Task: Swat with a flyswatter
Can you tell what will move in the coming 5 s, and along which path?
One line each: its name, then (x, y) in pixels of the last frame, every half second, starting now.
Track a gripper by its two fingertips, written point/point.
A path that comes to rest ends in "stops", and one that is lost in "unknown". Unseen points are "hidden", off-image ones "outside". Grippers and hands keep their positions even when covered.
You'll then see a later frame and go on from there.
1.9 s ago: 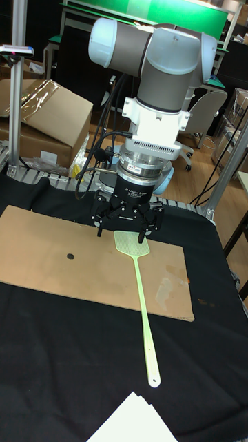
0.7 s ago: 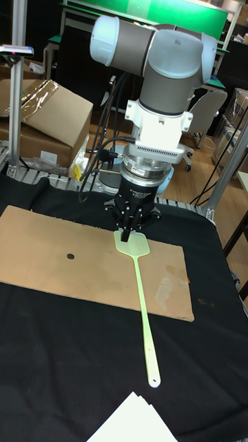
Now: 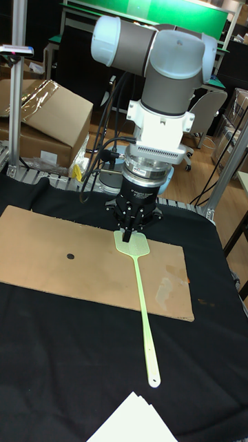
black two-finger gripper: (124, 241)/(127, 242) (121, 240)/(129, 241) (117, 238)/(130, 241) (115, 237)/(131, 241) (116, 237)/(132, 241) (122, 240)/(132, 242) (130, 242)/(133, 243) (137, 242)/(140, 243) (144, 243)/(147, 244) (146, 242)/(151, 244) (143, 240)/(150, 242)

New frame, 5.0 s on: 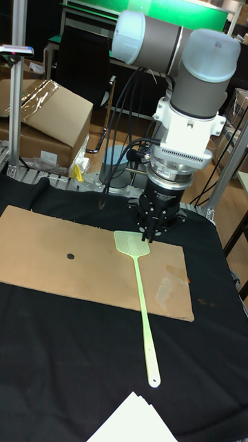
black two-finger gripper: (143, 240)/(150, 242) (137, 234)/(140, 235) (131, 226)/(134, 227) (128, 224)/(131, 225) (129, 225)/(132, 225) (129, 225)/(132, 226) (130, 227)/(133, 228) (128, 228)/(131, 229) (124, 225)/(130, 226) (117, 223)/(135, 226) (112, 222)/(137, 225)

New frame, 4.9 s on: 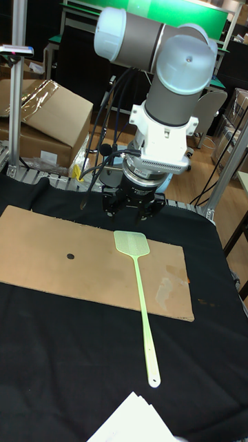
stack of white paper: (133, 425) (127, 425) (123, 428) (121, 433) (119, 435) (117, 435) (114, 434) stops
black two-finger gripper: (113, 222)/(138, 225) (111, 221)/(135, 225) (110, 221)/(132, 225) (110, 221)/(131, 224) (111, 221)/(130, 224) (112, 221)/(130, 224) (117, 221)/(130, 224) (126, 230)/(138, 231) (131, 244)/(152, 244) (134, 255)/(159, 254) (136, 262)/(163, 261)

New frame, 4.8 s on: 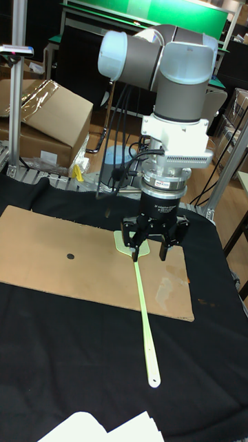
black two-finger gripper: (135, 261)/(163, 260) (137, 264)/(164, 263) (140, 270)/(167, 270) (144, 278)/(168, 279) (145, 280)/(165, 282) (145, 281)/(163, 282) (144, 278)/(162, 280) (138, 275)/(162, 278) (136, 283)/(160, 285) (134, 290)/(158, 292) (132, 298)/(157, 300)

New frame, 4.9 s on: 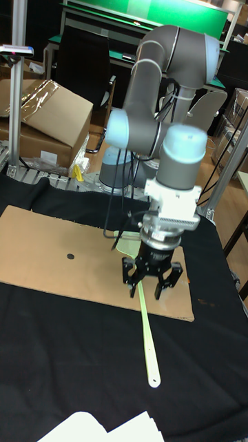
light green flyswatter: (142, 301) (142, 301) (142, 301) (142, 301) (142, 301) (142, 301) (141, 300) (140, 295) (135, 283) (132, 280) (130, 288)
black two-finger gripper: (132, 297)/(157, 299) (131, 301)/(155, 302) (132, 304)/(155, 306) (135, 308)/(156, 311) (137, 312)/(155, 315) (138, 315)/(149, 317) (139, 316)/(145, 318) (137, 312)/(143, 313) (135, 300)/(142, 301) (136, 298)/(143, 297) (138, 306)/(145, 303)

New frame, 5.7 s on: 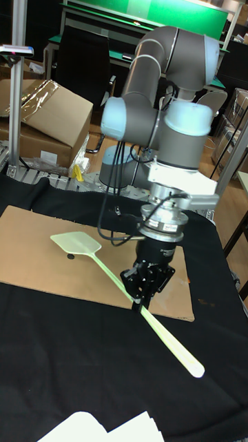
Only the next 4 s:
light green flyswatter: (128, 295) (124, 296) (111, 278) (110, 275) (113, 274) (111, 284) (107, 302) (104, 318) (108, 328)
black two-finger gripper: (137, 311)/(145, 309) (131, 310)/(139, 307) (114, 295)/(121, 294) (111, 291)/(118, 290) (113, 290)/(120, 290) (112, 301)/(119, 300) (109, 319)/(116, 318) (108, 336)/(115, 334) (115, 349)/(122, 346)

